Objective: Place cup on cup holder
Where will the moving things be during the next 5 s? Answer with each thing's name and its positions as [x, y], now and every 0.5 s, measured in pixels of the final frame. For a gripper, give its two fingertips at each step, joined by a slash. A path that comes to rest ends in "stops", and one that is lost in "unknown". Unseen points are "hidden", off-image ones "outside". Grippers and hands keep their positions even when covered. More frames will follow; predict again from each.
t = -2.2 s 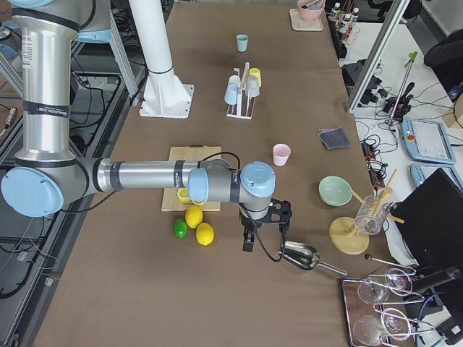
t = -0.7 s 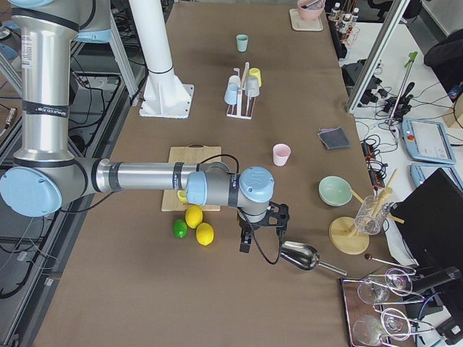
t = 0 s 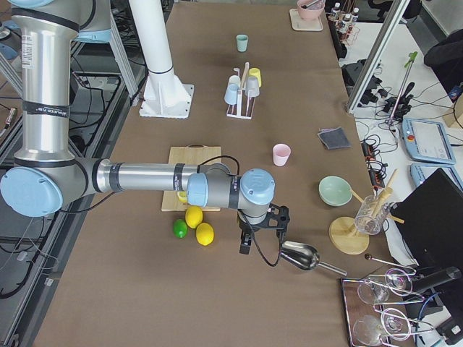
robot's left gripper: outside outside outside outside outside/[257, 1] [262, 9]/[260, 16] [262, 18]/[259, 26] [261, 25]/[257, 33] [253, 38]/[247, 45] [249, 41]/[242, 46] [250, 40]/[241, 45]
robot's right gripper: [249, 223]/[245, 248] [250, 223]/[246, 248] [251, 223]/[247, 248] [254, 220]/[250, 245] [262, 209]/[261, 233] [274, 185]/[277, 208] [283, 161]/[290, 181] [289, 147]/[297, 164] [298, 140]/[306, 156] [306, 138]/[314, 153] [304, 138]/[311, 152]

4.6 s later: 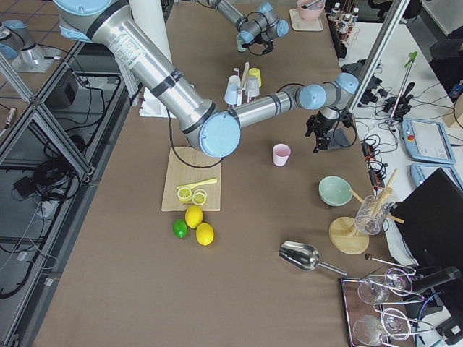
robot's right gripper: [306, 137]/[314, 152] [303, 139]/[310, 153] [293, 143]/[300, 158] [289, 145]/[295, 159] [286, 150]/[291, 165] [285, 149]/[290, 164] [283, 150]/[288, 164] [279, 151]/[284, 165] stops

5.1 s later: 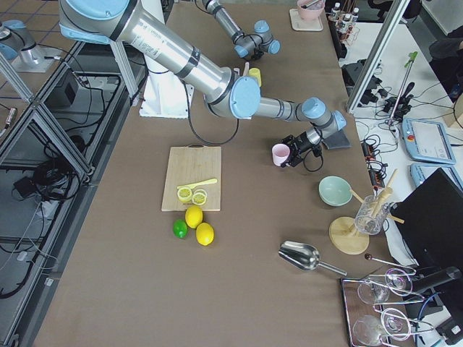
pink cup: [281, 154] [280, 152] [288, 144] [295, 134] [303, 125] [306, 116] [306, 108] [304, 104] [301, 99] [295, 95] [288, 91]
mint green cup: hidden hidden hidden hidden hidden hidden [260, 38] [256, 34] [252, 30] [243, 38] [233, 47]
robot's left gripper: [243, 36]/[234, 41] [243, 36]/[234, 42] [242, 36]/[234, 41] [241, 37]/[234, 41] [244, 35]/[237, 39] [256, 34]/[249, 38] [259, 36]/[252, 41] [261, 38]/[255, 42] [258, 35]/[250, 37] [245, 43]/[236, 47] [238, 52]/[229, 56]
robot's right gripper: [276, 152]/[280, 166] [275, 154]/[278, 164] [280, 147]/[283, 157] [292, 136]/[296, 146] [300, 126]/[305, 136] [302, 115]/[309, 126] [308, 101]/[316, 111] [312, 98]/[321, 107] [302, 93]/[312, 101] [296, 82]/[307, 90] [290, 77]/[300, 85]

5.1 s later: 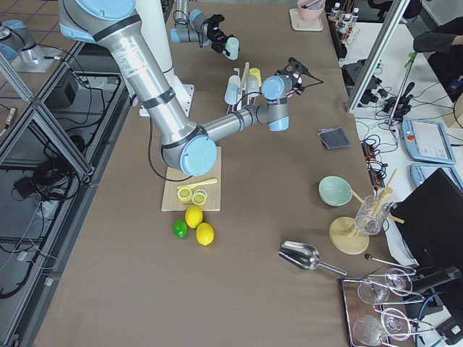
pink cup: [287, 90] hidden hidden hidden hidden hidden hidden hidden hidden hidden [252, 95]
mint green cup: [231, 48] [232, 52] [233, 56] [235, 58] [236, 59] [237, 61] [236, 68] [235, 74] stops
robot's left gripper: [238, 51]/[230, 56] [238, 59]/[229, 64] [239, 60]/[230, 65] [242, 62]/[234, 67] [243, 63]/[235, 68] [243, 64]/[235, 69] [243, 64]/[233, 70] [244, 60]/[232, 67] [244, 48]/[232, 54] [258, 45]/[246, 54] [272, 42]/[261, 50]
robot's right gripper: [288, 75]/[298, 83] [275, 68]/[285, 77] [267, 66]/[277, 74] [260, 67]/[270, 75] [259, 67]/[269, 75] [261, 67]/[272, 74] [260, 69]/[270, 76] [257, 68]/[267, 76] [255, 69]/[266, 77] stops

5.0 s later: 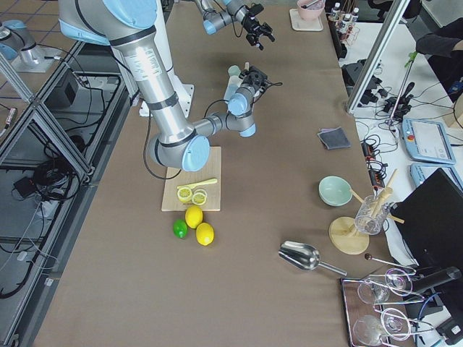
robot's left gripper: [271, 43]/[260, 51] [279, 36]/[271, 44] [276, 23]/[272, 29] [269, 11]/[270, 14] outside/[265, 2] outside outside outside stops
robot's right gripper: [253, 71]/[264, 78] [252, 71]/[263, 78] [252, 72]/[262, 79] [252, 72]/[262, 79] [249, 70]/[264, 80] [252, 70]/[267, 79] [277, 80]/[292, 91] [295, 98]/[307, 112] [297, 122]/[304, 136] [288, 142]/[292, 158] [279, 166]/[283, 184]

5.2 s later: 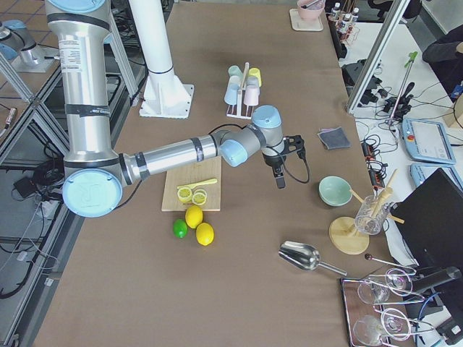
robot's right gripper: [271, 175]/[276, 194] [248, 192]/[254, 214] [238, 209]/[241, 234] [238, 214]/[239, 240] [240, 219]/[242, 245] [241, 222]/[243, 248] stops

